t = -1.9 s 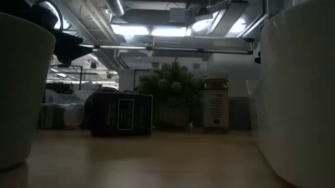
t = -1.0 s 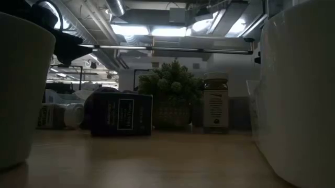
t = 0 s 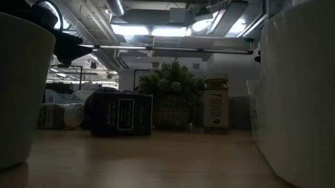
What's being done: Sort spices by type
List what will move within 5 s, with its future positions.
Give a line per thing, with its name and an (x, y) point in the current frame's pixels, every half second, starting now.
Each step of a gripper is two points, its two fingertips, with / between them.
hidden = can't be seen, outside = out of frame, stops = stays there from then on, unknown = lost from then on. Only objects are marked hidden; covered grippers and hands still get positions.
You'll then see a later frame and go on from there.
robot's right gripper: (258, 58)/(255, 64) (257, 57)/(255, 64) (258, 42)/(258, 51) (245, 41)/(251, 47) (238, 60)/(246, 62) (237, 93)/(243, 94) (238, 107)/(243, 107) (236, 118)/(241, 118) (236, 118)/(241, 118) (234, 106)/(238, 107) (214, 82)/(219, 84)

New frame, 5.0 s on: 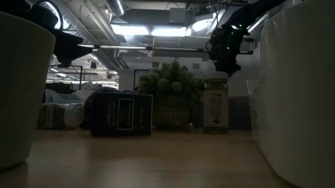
robot's left gripper: (91, 52)/(83, 44) (91, 52)/(83, 44) (91, 52)/(83, 44) (91, 52)/(83, 44) (91, 52)/(83, 44) (91, 52)/(83, 44) (91, 52)/(83, 44) (91, 52)/(83, 44) (91, 52)/(83, 44) (91, 52)/(83, 44) (91, 32)/(82, 20)
robot's right gripper: (214, 82)/(219, 84) (186, 69)/(190, 72) (177, 88)/(181, 90) (178, 101)/(182, 102) (177, 101)/(181, 102) (181, 103)/(184, 104) (182, 104)/(185, 105) (182, 104)/(185, 105) (182, 104)/(185, 105) (182, 104)/(186, 105) (182, 94)/(186, 95)

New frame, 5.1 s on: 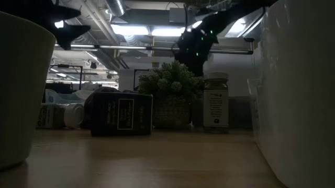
small brownish spice jar: hidden hidden hidden hidden hidden hidden hidden hidden (68, 65) (116, 48) (152, 64)
robot's left gripper: (90, 27)/(81, 14) (85, 40)/(79, 28) (41, 69)/(44, 63) (32, 85)/(41, 82) (21, 99)/(34, 99) (16, 114)/(29, 114) (17, 115)/(27, 115) (23, 105)/(32, 102) (55, 65)/(64, 57) (133, 52)/(137, 43) (157, 76)/(162, 71)
robot's right gripper: (181, 87)/(185, 89) (191, 62)/(195, 66) (204, 50)/(206, 54) (212, 23)/(212, 29) (234, 39)/(234, 43) (253, 57)/(255, 62) (254, 72)/(255, 76) (252, 76)/(254, 79) (249, 74)/(251, 77) stops

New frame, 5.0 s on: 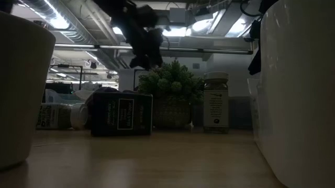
robot's left gripper: (157, 76)/(162, 71) (150, 102)/(155, 101) (148, 109)/(153, 110) (148, 110)/(153, 110) (146, 99)/(151, 99) (162, 84)/(167, 82) (189, 79)/(195, 76) (179, 97)/(186, 95) (178, 102)/(185, 101) (170, 112)/(177, 112) (171, 112)/(174, 112)

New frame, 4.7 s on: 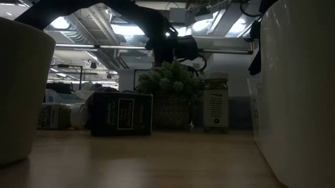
black rectangular spice tin: hidden hidden hidden hidden (212, 67) (224, 59) (229, 55) (232, 53) (232, 54) (232, 55) (235, 54)
robot's left gripper: (170, 112)/(175, 112) (172, 108)/(175, 108) (179, 95)/(182, 94) (191, 76)/(193, 75) (209, 65)/(210, 64) (216, 60)/(218, 59) (223, 55)/(225, 54) (226, 53)/(227, 52) (225, 53)/(227, 52) (213, 54)/(215, 52) (178, 30)/(179, 25)
robot's right gripper: (248, 73)/(250, 77) (248, 73)/(250, 77) (248, 73)/(249, 76) (237, 62)/(237, 64) (235, 56)/(233, 58) (235, 53)/(232, 56) (236, 51)/(231, 55) (235, 57)/(231, 60) (233, 63)/(230, 65) (235, 66)/(233, 68) (243, 66)/(242, 70)

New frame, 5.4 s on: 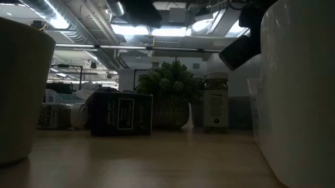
black rectangular spice tin: (238, 53) (236, 75) (234, 94) (233, 105) (233, 107) stops
robot's left gripper: (158, 28)/(159, 23) (147, 52)/(147, 47) (148, 54)/(148, 50) (148, 54)/(148, 50) (148, 55)/(148, 50) (148, 55)/(148, 50) (147, 44)/(147, 37) (116, 49)/(113, 38) (84, 53)/(76, 40) (87, 81)/(81, 72) (94, 98)/(88, 89)
robot's right gripper: (241, 59)/(241, 63) (236, 79)/(237, 82) (237, 105)/(239, 105) (237, 113)/(239, 113) (236, 113)/(238, 113) (247, 113)/(248, 113) (240, 95)/(241, 96) (245, 90)/(246, 92) stops

